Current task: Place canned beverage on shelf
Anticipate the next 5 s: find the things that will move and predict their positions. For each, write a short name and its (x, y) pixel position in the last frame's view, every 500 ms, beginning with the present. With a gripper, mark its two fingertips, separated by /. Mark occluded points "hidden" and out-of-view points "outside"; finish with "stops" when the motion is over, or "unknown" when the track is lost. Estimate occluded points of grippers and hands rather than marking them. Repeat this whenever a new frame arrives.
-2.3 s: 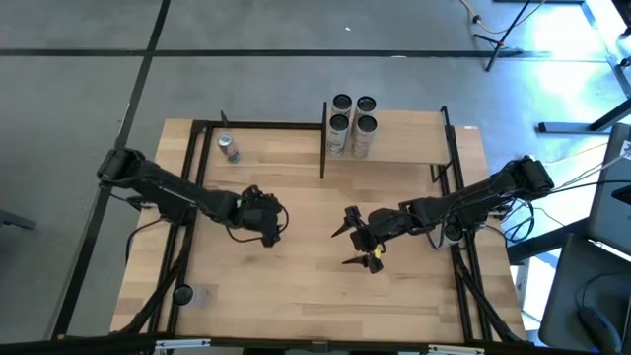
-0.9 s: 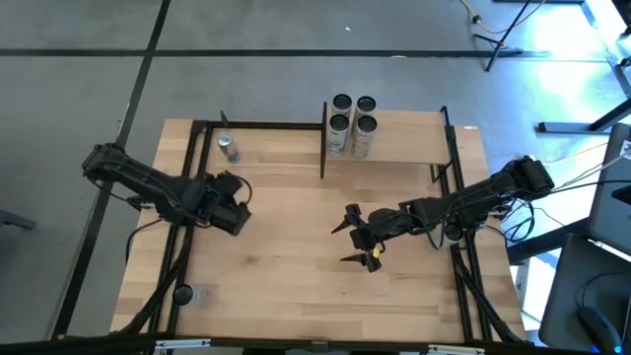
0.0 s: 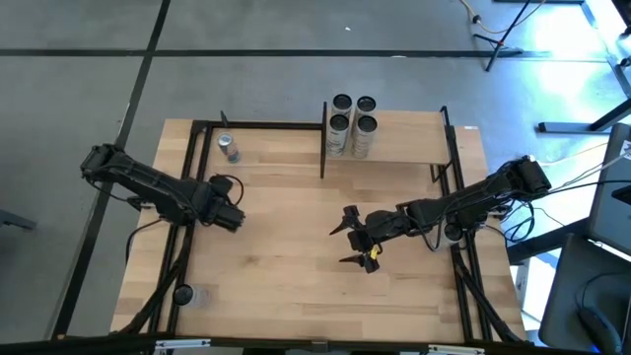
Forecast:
blue beverage can: hidden hidden (241, 211) (280, 247) (301, 264) hidden (302, 264) stops
robot's left gripper: (208, 193)/(227, 206) (215, 196)/(227, 206) (231, 203)/(239, 214) (275, 225)/(277, 239) (303, 251)/(301, 264) (306, 251)/(302, 271) (302, 248)/(297, 270) (282, 238)/(284, 260) (275, 251)/(278, 271) (281, 256)/(283, 276) (283, 255)/(286, 275)
robot's right gripper: (338, 260)/(330, 235) (338, 260)/(330, 235) (339, 260)/(330, 235) (346, 262)/(336, 239) (356, 269)/(343, 247) (356, 269)/(344, 247) (354, 269)/(343, 247) (354, 269)/(343, 247) (347, 270)/(337, 246) (341, 271)/(331, 247) (334, 273)/(324, 249)

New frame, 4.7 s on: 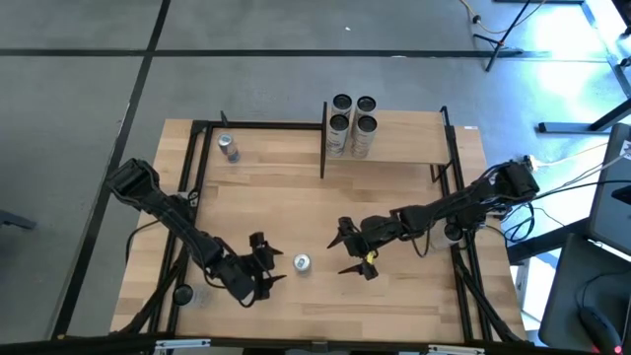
blue beverage can: (302, 264) (302, 264) (302, 264) (301, 264) (298, 255) (297, 253) (297, 253) (298, 253) (308, 247) (340, 215) (367, 178)
robot's right gripper: (338, 273)/(328, 249) (329, 275)/(319, 251) (325, 275)/(314, 251) (308, 272)/(301, 247) (299, 264)/(296, 246) (298, 257)/(297, 245) (299, 263)/(296, 243) (292, 270)/(287, 244) (298, 255)/(295, 240) (334, 218)/(335, 203) (383, 173)/(389, 158)

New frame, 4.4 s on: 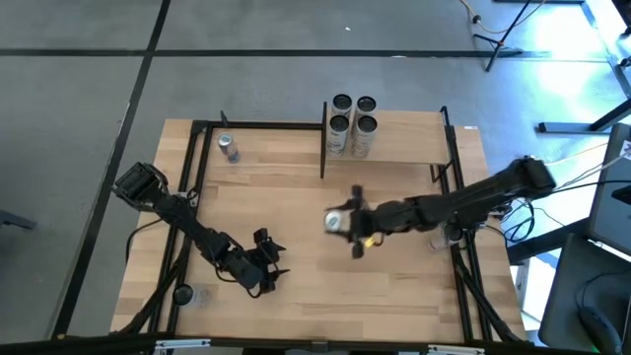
blue beverage can: (334, 223) (362, 186) (389, 149) (394, 128) (384, 118) stops
robot's left gripper: (286, 250)/(289, 269) (287, 248)/(290, 267) (288, 245)/(291, 264) (288, 245)/(292, 263) (288, 245)/(292, 263) (288, 245)/(291, 264) (288, 245)/(291, 264) (300, 243)/(303, 263) (303, 230)/(307, 251) (257, 166)/(270, 182) (226, 133)/(243, 142)
robot's right gripper: (324, 229)/(324, 213) (374, 179)/(380, 164) (392, 146)/(400, 133) (389, 117)/(396, 106) (375, 114)/(382, 105) (374, 117)/(383, 105) (386, 108)/(398, 92) (377, 173)/(377, 149) (381, 222)/(378, 198) (366, 237)/(362, 213) (364, 238)/(360, 213)

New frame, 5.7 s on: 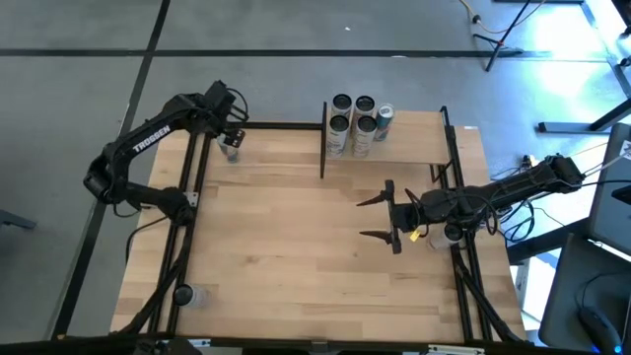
silver beverage can: (229, 148) (229, 148) (231, 150) hidden hidden hidden hidden (299, 223) stops
robot's left gripper: (217, 130)/(233, 138) (220, 137)/(235, 145) (226, 143)/(234, 150) (252, 161)/(259, 171) (282, 179)/(287, 191) (293, 202)/(295, 214) (296, 205)/(298, 217) (299, 210)/(300, 226) (296, 206)/(297, 225) (272, 201)/(276, 220) (276, 214)/(278, 232)
robot's right gripper: (359, 231)/(357, 206) (359, 232)/(356, 207) (358, 232)/(355, 207) (357, 231)/(355, 206) (357, 231)/(355, 206) (357, 231)/(355, 206) (358, 232)/(355, 207) (358, 232)/(355, 206) (358, 232)/(355, 206) (354, 234)/(351, 209) (320, 236)/(320, 212)

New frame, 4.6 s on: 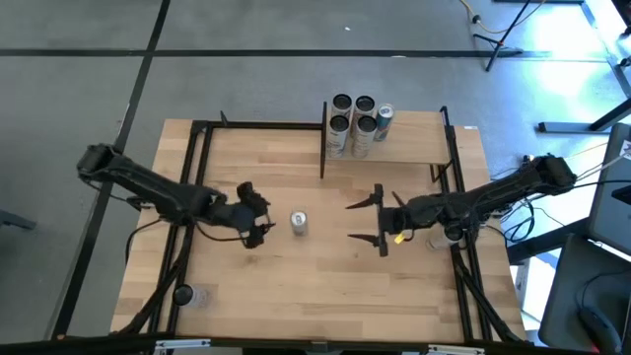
silver beverage can: (299, 223) (299, 223) (299, 223) (299, 222) (304, 219) (321, 210) (346, 198) (370, 185) (389, 158) (390, 141) (387, 140)
robot's left gripper: (271, 205)/(275, 223) (276, 214)/(278, 232) (276, 215)/(278, 233) (276, 215)/(278, 233) (276, 215)/(278, 232) (276, 215)/(278, 233) (273, 223)/(273, 240) stops
robot's right gripper: (348, 234)/(347, 209) (313, 230)/(314, 207) (294, 224)/(297, 203) (294, 227)/(296, 206) (293, 225)/(293, 212) (322, 220)/(320, 206) (356, 207)/(353, 192) (369, 201)/(367, 186) (382, 160)/(385, 145) (384, 139)/(387, 127) (382, 139)/(384, 127)

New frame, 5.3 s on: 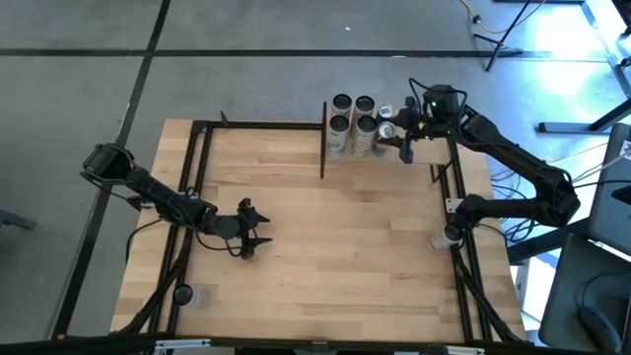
robot's right gripper: (379, 139)/(381, 127) (380, 136)/(382, 124) (379, 138)/(385, 115) (381, 135)/(387, 114) (392, 135)/(401, 117) (382, 144)/(395, 125) (380, 136)/(395, 120) (379, 134)/(388, 123) (381, 140)/(384, 128) (380, 136)/(383, 124) (380, 138)/(383, 121)

